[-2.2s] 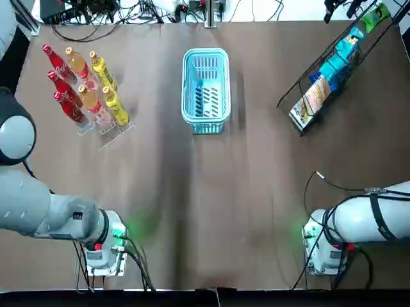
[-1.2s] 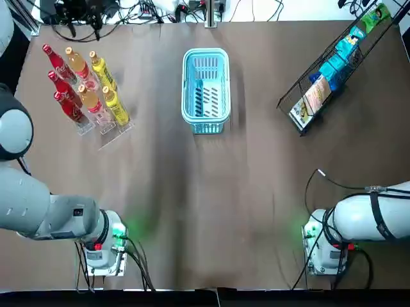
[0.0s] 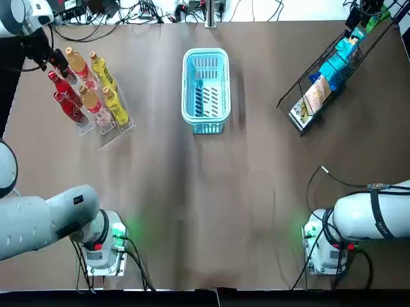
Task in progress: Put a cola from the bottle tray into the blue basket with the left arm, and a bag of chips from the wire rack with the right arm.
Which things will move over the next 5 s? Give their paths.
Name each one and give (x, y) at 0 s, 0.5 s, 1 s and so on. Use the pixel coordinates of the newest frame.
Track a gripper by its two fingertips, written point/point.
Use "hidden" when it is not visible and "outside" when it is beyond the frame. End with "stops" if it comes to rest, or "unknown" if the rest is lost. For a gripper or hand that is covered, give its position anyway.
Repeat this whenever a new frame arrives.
red cola bottle: (67, 91) (67, 91) (67, 91) (67, 91) (67, 91) (67, 91) (64, 88) (56, 76) (65, 61) (103, 59) (129, 60)
teal bag of chips: (349, 42) (349, 43) (349, 44) (350, 44) (350, 43) (353, 38) (355, 27) (311, 34) (253, 47) (216, 56) (210, 71)
left gripper: (44, 70)/(66, 75) (47, 78)/(65, 82) (50, 81)/(65, 83) (52, 80)/(65, 83) (53, 79)/(64, 83) (53, 79)/(63, 82) (49, 75)/(59, 79) (38, 59)/(49, 64) (45, 43)/(57, 47) (85, 42)/(96, 42) (114, 44)/(125, 43)
right gripper: (347, 37)/(363, 28) (345, 41)/(360, 33) (345, 43)/(358, 35) (348, 42)/(354, 37) (351, 39)/(356, 35) (358, 33)/(361, 31) (361, 22)/(364, 20) (316, 30)/(320, 28) (257, 44)/(261, 42) (220, 55)/(224, 54) (215, 62)/(220, 62)

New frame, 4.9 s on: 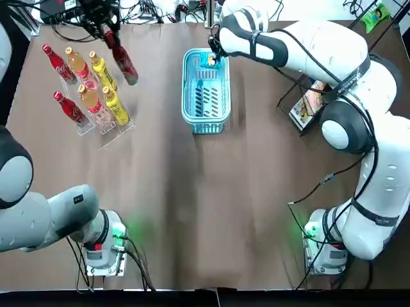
red cola bottle: (122, 59) (147, 62) (173, 70) (196, 83) (205, 96) (206, 98) (205, 100) (197, 99) stops
teal bag of chips: (210, 61) (209, 88) stops
left gripper: (107, 43)/(118, 42) (133, 47)/(144, 46) (162, 57)/(172, 55) (187, 72)/(198, 71) (200, 89)/(211, 88) (198, 93)/(213, 91) (195, 94)/(214, 90) (180, 72)/(200, 64) (136, 42)/(160, 42) (117, 34)/(140, 38) (104, 30)/(127, 33)
right gripper: (215, 61)/(219, 61) (223, 56)/(230, 57) (261, 33)/(270, 34) (309, 12)/(322, 14) (334, 8)/(353, 13) (334, 11)/(354, 15) (334, 14)/(356, 17) (334, 15)/(356, 17) (333, 17)/(355, 17) (332, 17)/(355, 17) (335, 18)/(358, 18)

